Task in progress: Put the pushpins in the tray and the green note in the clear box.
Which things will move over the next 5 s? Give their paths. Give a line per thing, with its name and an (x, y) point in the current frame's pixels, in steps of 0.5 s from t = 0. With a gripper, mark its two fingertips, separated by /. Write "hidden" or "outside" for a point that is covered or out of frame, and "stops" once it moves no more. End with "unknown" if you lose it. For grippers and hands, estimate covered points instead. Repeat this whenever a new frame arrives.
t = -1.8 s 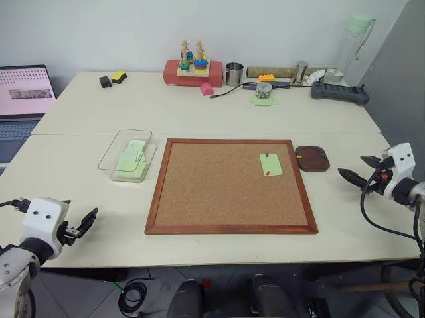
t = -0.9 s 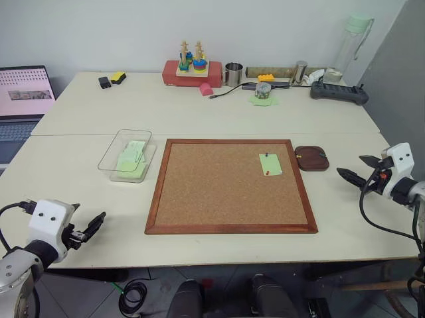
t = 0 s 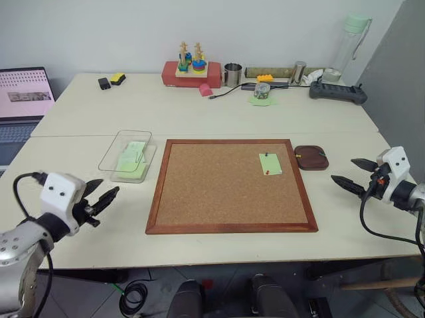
dark pushpin: (267, 155) (265, 154) (265, 154) (265, 154) (264, 154) (264, 154) (269, 136) hidden hidden hidden hidden
left gripper: (104, 180)/(119, 187) (186, 168)/(190, 172) (226, 173)/(227, 175) (232, 181)/(232, 183) (231, 183)/(232, 185) stops
right gripper: (331, 176)/(351, 160) (300, 168)/(318, 150) (275, 158)/(293, 142) (260, 155)/(277, 141) (260, 155)/(269, 148) (262, 153)/(264, 151) (268, 134)/(270, 133) (298, 148)/(299, 146) (308, 153)/(314, 149) (288, 166)/(298, 156) (275, 173)/(283, 162)

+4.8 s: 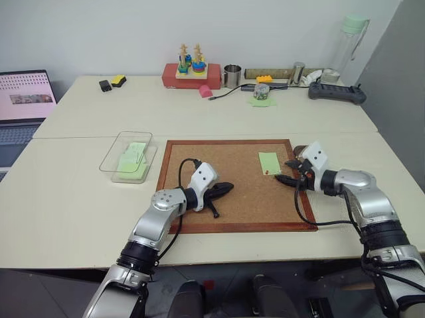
green paper note: (270, 163) (268, 163) (266, 163) (266, 163) (266, 163) (266, 163) (266, 163) (266, 163) (265, 159) (262, 148) (253, 148)
red pushpin: (266, 172) (266, 172) (266, 172) (266, 172) (266, 172) (266, 172) (266, 172) (266, 172) (265, 167) (262, 158) (255, 162)
left gripper: (233, 184)/(234, 186) (232, 184)/(233, 186) (232, 184)/(233, 186) (232, 184)/(232, 186) (232, 184)/(233, 186) (232, 184)/(233, 186) (233, 184)/(234, 186) (232, 184)/(233, 186) (231, 181)/(233, 183) (226, 167)/(236, 168) (245, 146)/(248, 148)
right gripper: (274, 176)/(284, 163) (276, 169)/(282, 161) (277, 162)/(279, 159) (292, 155)/(294, 153) (304, 154)/(307, 150) (282, 158)/(291, 146) (262, 174)/(270, 162) (263, 173)/(265, 170) (263, 167)/(264, 164) (261, 158)/(262, 155) (253, 163)/(254, 160)

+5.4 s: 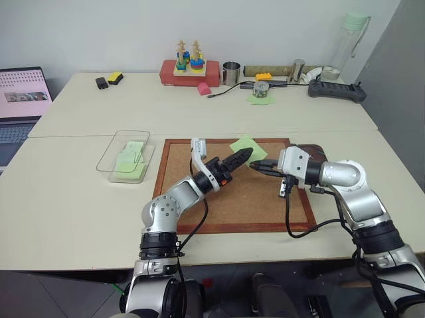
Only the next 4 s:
green paper note: (248, 150) (248, 151) (240, 154) (239, 153) (241, 154) (232, 144) (145, 116) (131, 135) (131, 155)
red pushpin: (250, 165) (249, 167) (250, 164) (269, 157) (289, 155) (305, 154) hidden hidden hidden
left gripper: (251, 148)/(253, 150) (250, 150)/(252, 152) (242, 154)/(244, 155) (242, 153)/(244, 155) (244, 153)/(246, 155) (234, 146)/(236, 147) (146, 119)/(149, 121) (132, 129)/(135, 130) (120, 129)/(143, 130)
right gripper: (249, 166)/(250, 163) (248, 168)/(249, 166) (248, 166)/(249, 162) (267, 158)/(269, 155) (287, 155)/(290, 151) (302, 142)/(321, 127) (258, 160)/(264, 133) (256, 170)/(260, 140) (256, 170)/(261, 140)

